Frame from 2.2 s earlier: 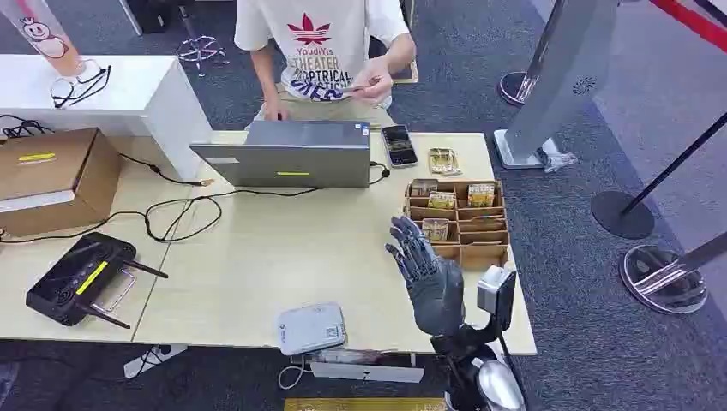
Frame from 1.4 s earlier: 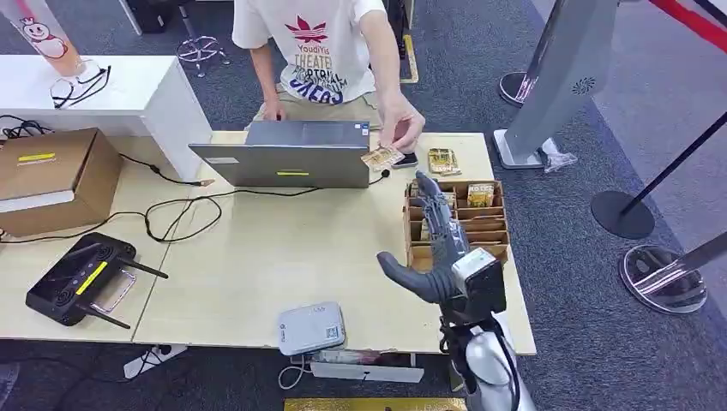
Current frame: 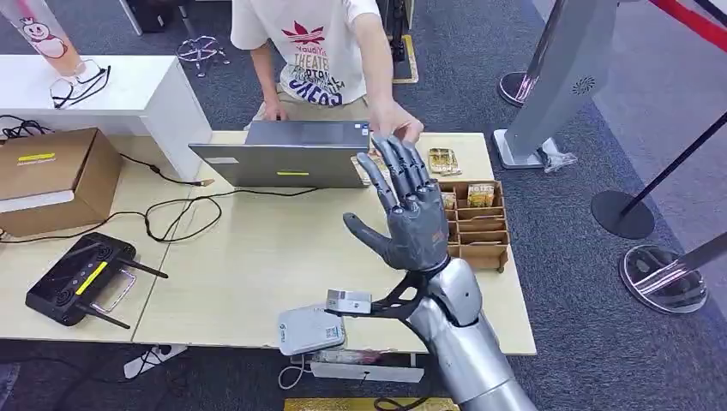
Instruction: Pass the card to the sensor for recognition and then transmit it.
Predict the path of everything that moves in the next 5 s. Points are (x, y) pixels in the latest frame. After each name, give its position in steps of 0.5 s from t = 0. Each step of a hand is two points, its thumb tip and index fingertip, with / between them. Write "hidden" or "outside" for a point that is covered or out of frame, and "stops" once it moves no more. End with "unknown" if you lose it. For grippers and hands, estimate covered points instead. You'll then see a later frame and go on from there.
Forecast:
yellow printed card: (373, 170) (356, 183) (355, 187) (355, 190) (354, 194) (344, 221) (303, 291) (296, 295) (300, 295) (303, 294) (307, 294)
robot hand: (345, 216)/(360, 156) (351, 205)/(353, 154) (353, 199)/(356, 159) (356, 192)/(359, 163) (358, 185)/(362, 168) (351, 209)/(351, 191) (302, 277)/(298, 260) (293, 283)/(290, 266) (297, 283)/(294, 266) (301, 283)/(298, 266) (304, 283)/(302, 267)
human hand on the right: (384, 154)/(398, 158) (368, 162)/(379, 166) (375, 140)/(384, 147) (382, 118)/(388, 128) (390, 97)/(393, 109) (373, 116)/(378, 123) (367, 118)/(376, 127) (390, 97)/(393, 111) (397, 100)/(406, 115) (405, 104)/(419, 119) (412, 108)/(432, 123)

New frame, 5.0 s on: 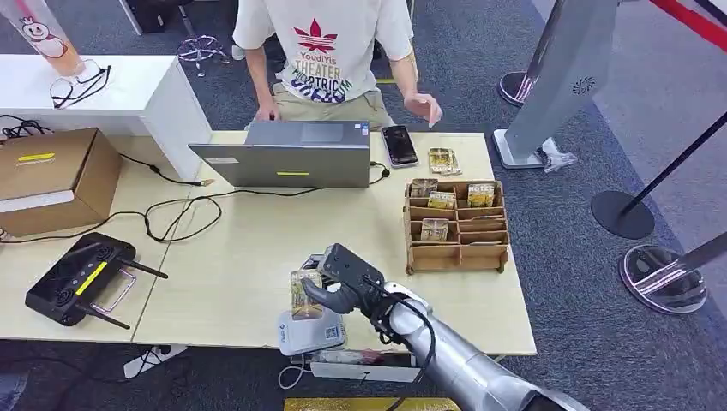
yellow printed card: (307, 294) (316, 287) (321, 287) (322, 294) (324, 299) (328, 301) (332, 305) (334, 313) (334, 316) (333, 322) (333, 323)
robot hand: (304, 283)/(302, 267) (315, 275)/(311, 261) (319, 275)/(317, 261) (319, 281)/(318, 268) (321, 286)/(320, 273) (325, 289)/(324, 276) (330, 292)/(329, 280) (330, 300)/(330, 288) (329, 305)/(329, 292) (326, 311)/(326, 297) (325, 313)/(325, 298)
human hand on the right: (412, 108)/(432, 123) (366, 121)/(374, 129) (367, 121)/(374, 129) (375, 111)/(384, 119) (384, 116)/(394, 140) (376, 119)/(385, 141) (367, 117)/(374, 127) stops

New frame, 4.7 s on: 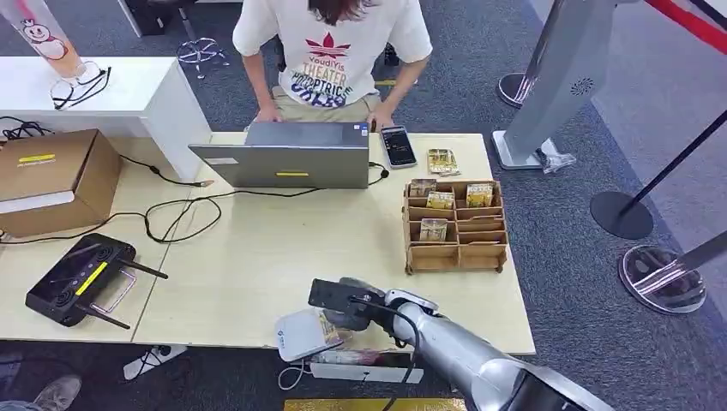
yellow printed card: (333, 322) (333, 324) (337, 317) (339, 291) (340, 266) (343, 243) (352, 234) (379, 223) (393, 194) (394, 152) (361, 129)
robot hand: (325, 312)/(325, 297) (325, 313)/(325, 299) (332, 304)/(331, 292) (335, 278)/(336, 265) (339, 252)/(341, 237) (345, 228)/(348, 213) (358, 218)/(361, 202) (386, 208)/(389, 192) (396, 181)/(399, 165) (393, 143)/(397, 126) (355, 124)/(356, 107)
human hand on the right: (369, 120)/(375, 131) (370, 121)/(376, 132) (370, 121)/(376, 131) (369, 121)/(375, 130) (368, 121)/(374, 130) (367, 120)/(374, 129) (367, 119)/(374, 128) (361, 92)/(367, 101) (364, 90)/(373, 98) (375, 111)/(388, 115) (355, 108)/(366, 113)

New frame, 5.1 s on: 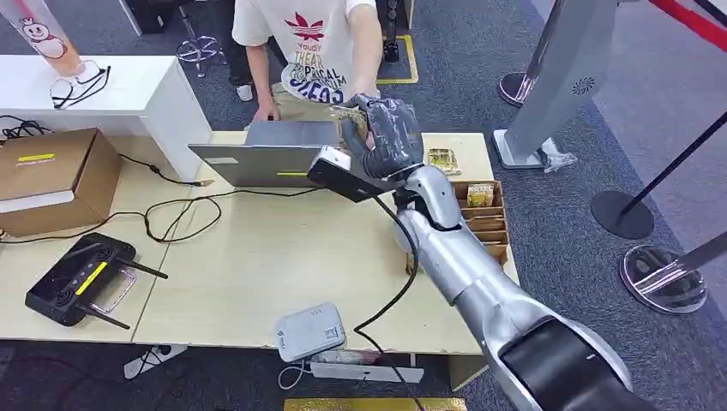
yellow printed card: (353, 126) (336, 117) (374, 116) (440, 150) (442, 153) (443, 157) stops
robot hand: (345, 121)/(345, 104) (323, 146)/(319, 102) (311, 171)/(300, 89) (324, 180)/(319, 100) (363, 201)/(370, 127) (401, 221)/(421, 153) (434, 236)/(461, 179) (451, 228)/(453, 219) (445, 236)/(459, 193) (454, 233)/(461, 201) (451, 228)/(459, 192)
human hand on the right: (350, 107)/(360, 111) (334, 102)/(344, 110) (371, 106)/(381, 113) (429, 133)/(438, 134) (407, 128)/(416, 131) (385, 122)/(393, 128) (374, 121)/(381, 128) (374, 121)/(383, 129) outside outside outside

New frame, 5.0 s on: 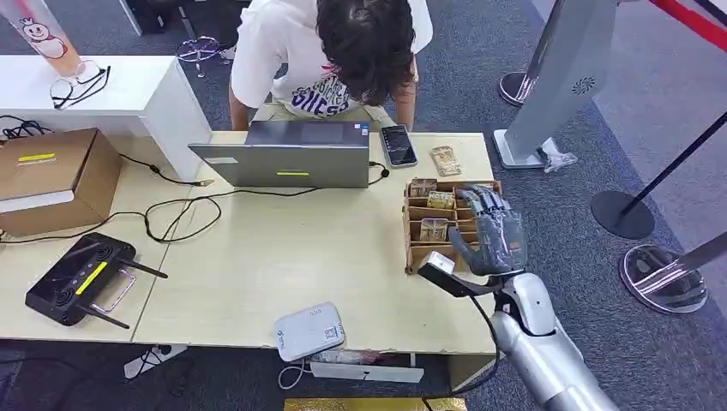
robot hand: (451, 228)/(459, 192) (454, 213)/(462, 185) (459, 212)/(466, 184) (467, 214)/(470, 185) (474, 218)/(474, 188) (472, 220)/(473, 191) (473, 221)/(474, 194) stops

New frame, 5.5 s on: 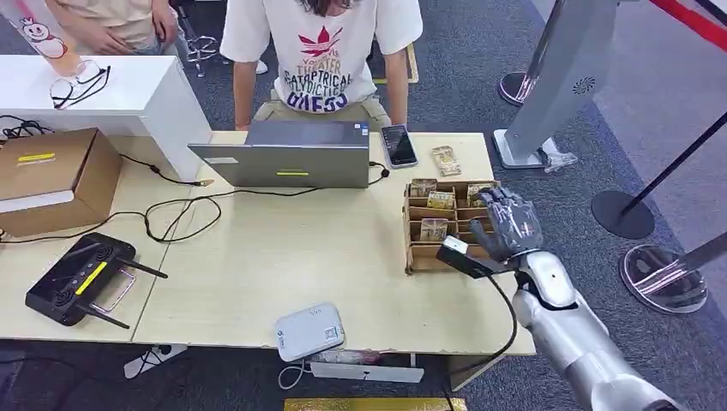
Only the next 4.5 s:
robot hand: (474, 221)/(479, 193) (479, 217)/(481, 200) (482, 216)/(483, 205) (486, 218)/(487, 205) (474, 203)/(474, 188) (471, 181)/(470, 168) (457, 153)/(457, 138) (443, 125)/(443, 109) (424, 115)/(424, 90) (407, 125)/(408, 90)
bystander's hand: (123, 40)/(133, 51) outside (137, 24)/(151, 35) (126, 18)/(132, 27) (143, 36)/(150, 47) stops

